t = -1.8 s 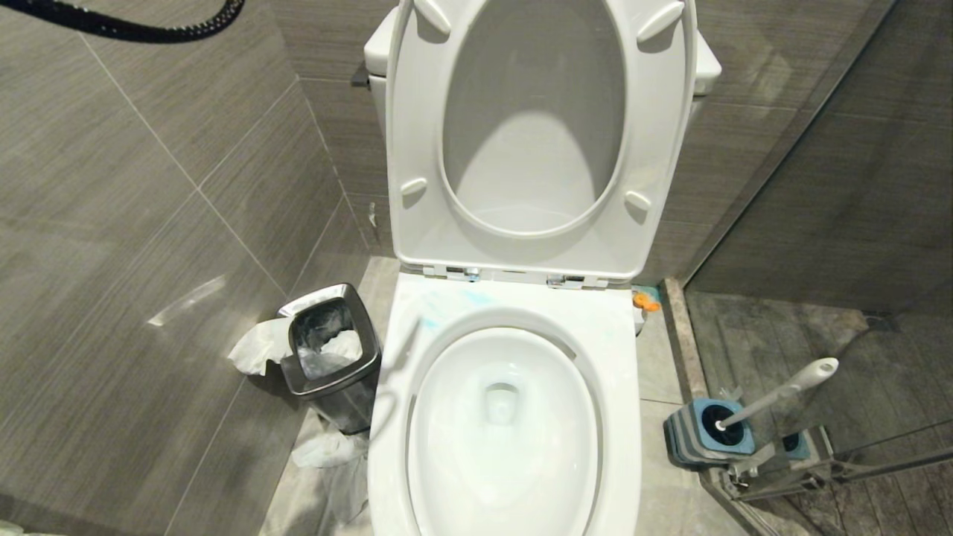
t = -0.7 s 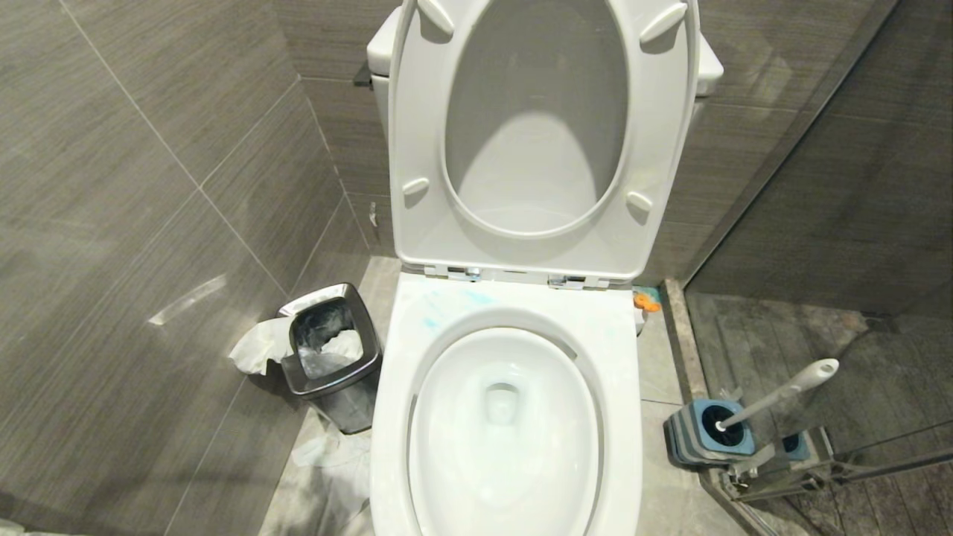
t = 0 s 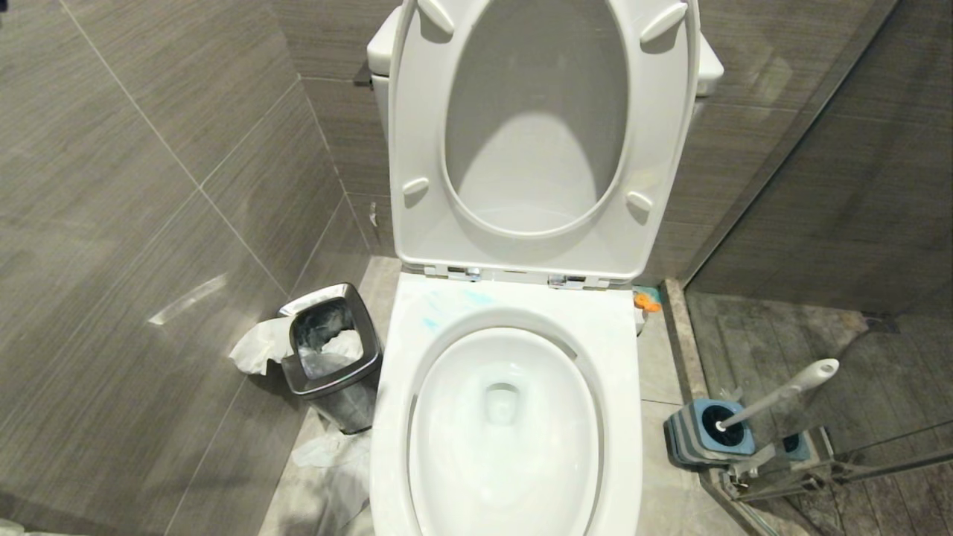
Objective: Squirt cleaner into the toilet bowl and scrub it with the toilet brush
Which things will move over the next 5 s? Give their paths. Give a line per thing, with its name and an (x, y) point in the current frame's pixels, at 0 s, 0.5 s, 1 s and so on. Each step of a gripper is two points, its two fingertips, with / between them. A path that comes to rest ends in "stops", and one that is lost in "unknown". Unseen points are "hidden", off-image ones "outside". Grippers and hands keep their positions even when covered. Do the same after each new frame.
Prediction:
robot's left gripper: outside outside (272, 43)/(275, 43) (120, 143)/(123, 143) outside outside outside stops

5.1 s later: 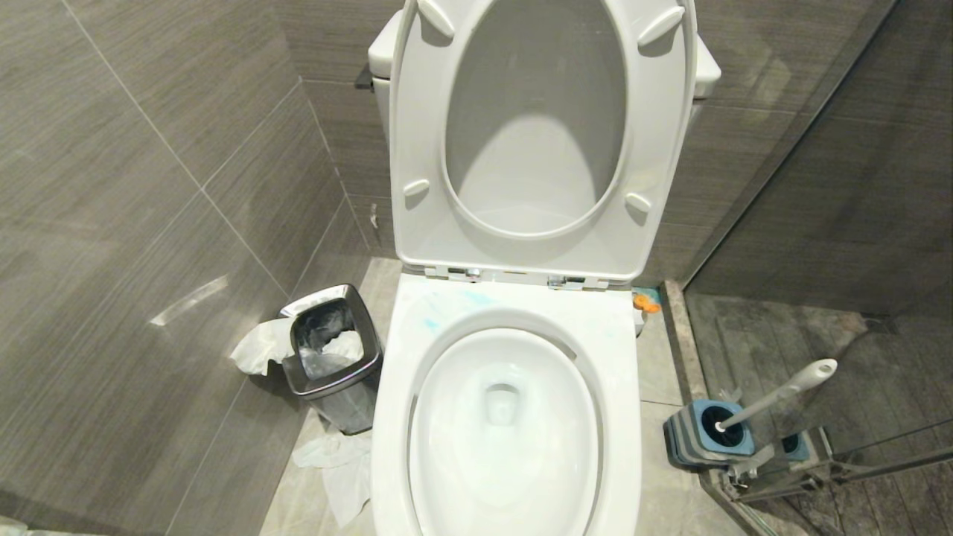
white cleaner bottle with orange cap: (622, 322) (622, 322) (622, 322) (622, 322) (622, 322) (622, 322) (623, 321) (626, 317) (635, 301) (646, 286) (652, 277)

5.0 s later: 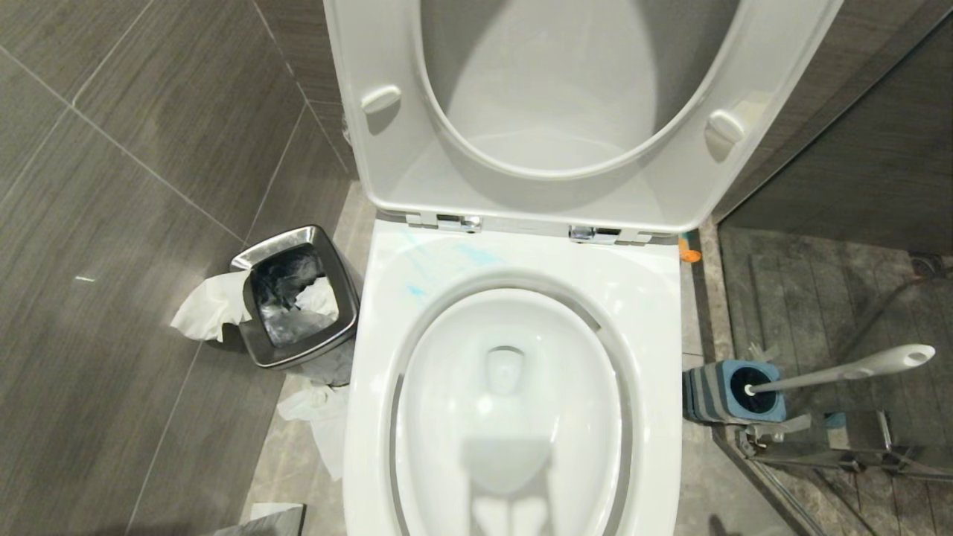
white cleaner bottle with orange cap: (652, 277) (665, 261) (677, 252) (682, 249) stops
robot's right gripper: outside outside outside outside outside outside outside (826, 382)/(827, 382) (775, 347)/(777, 347) (748, 351)/(749, 351) (720, 338)/(737, 339)

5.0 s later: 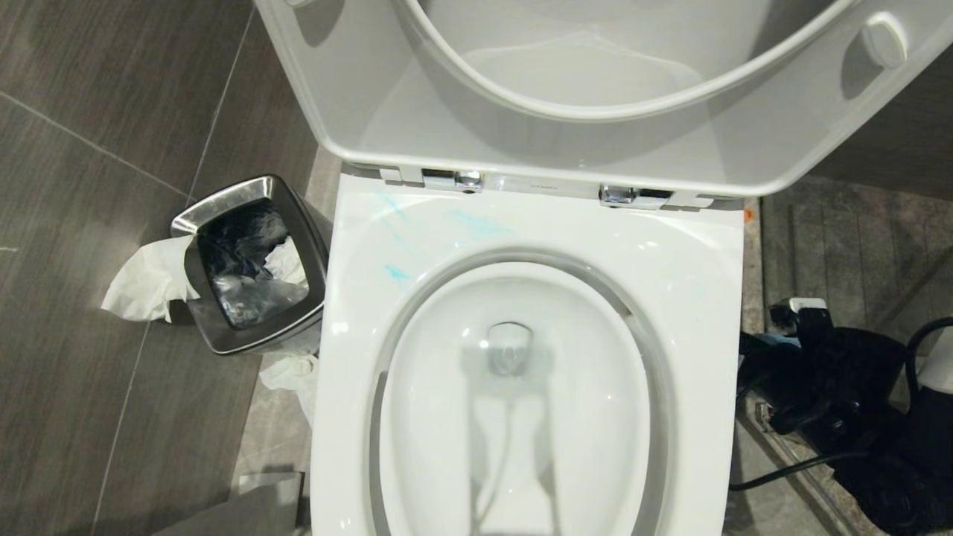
robot's right gripper: (720, 338)/(737, 339) (702, 314)/(749, 317) (679, 284)/(733, 286) (650, 265)/(704, 260) (645, 259)/(700, 251) (645, 245)/(701, 237) (644, 235)/(701, 225) (637, 235)/(693, 223) (635, 232)/(691, 220) (634, 231)/(690, 220) (636, 224)/(693, 213)

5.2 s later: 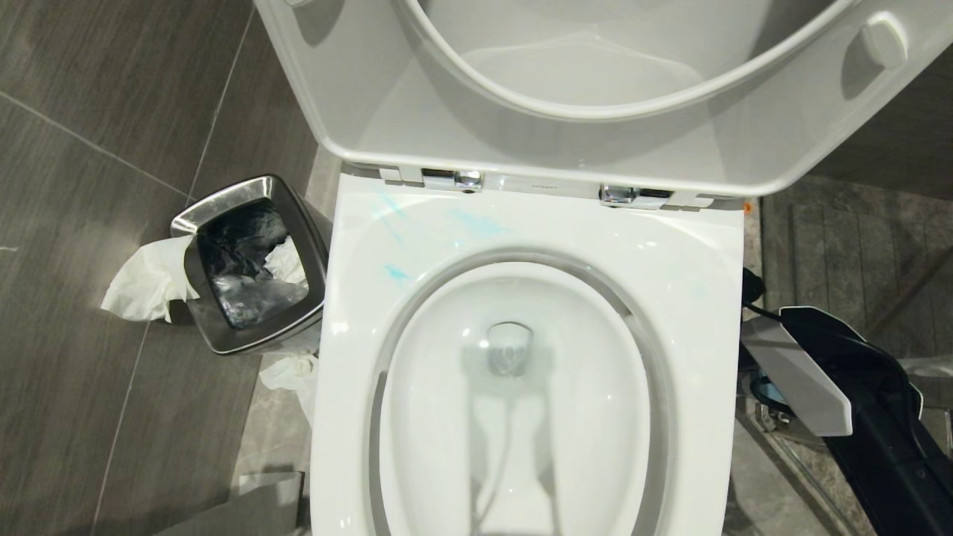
white cleaner bottle with orange cap: (688, 238) hidden hidden hidden hidden hidden (822, 153) (884, 178) (923, 230) (950, 268) (952, 275)
robot's right gripper: (635, 225)/(692, 214) (647, 222)/(679, 215) (652, 220)/(679, 215) (663, 205)/(692, 201) (704, 169)/(737, 168) (775, 130)/(817, 130) (869, 100)/(921, 104) (950, 107)/outside outside outside outside

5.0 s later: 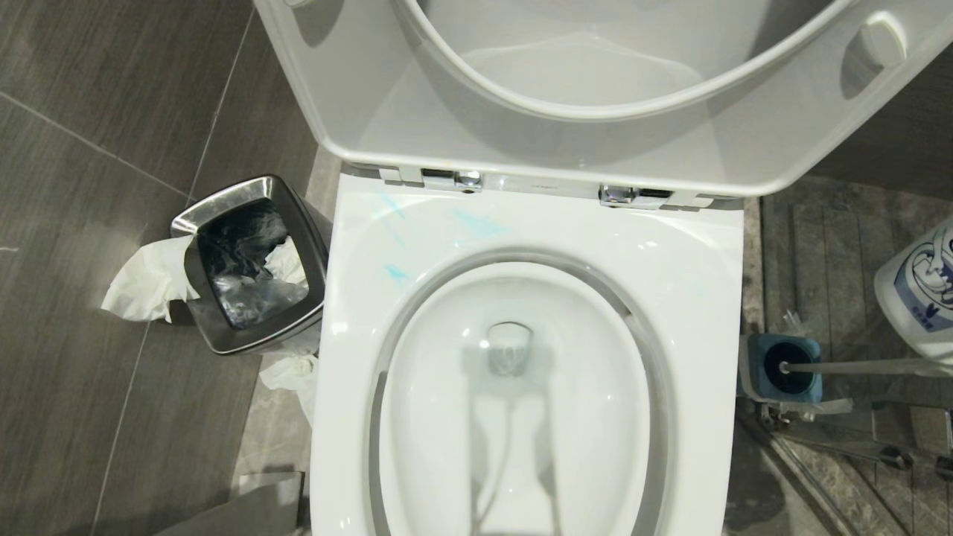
white cleaner bottle with orange cap: (952, 275) (952, 283) (952, 296) (952, 308) (952, 319) (952, 328) (952, 330) (952, 328) (933, 324) (859, 311) (780, 298)
robot's right gripper: outside outside outside outside outside outside outside outside outside (856, 268)/(911, 259) (732, 303)/(779, 285)

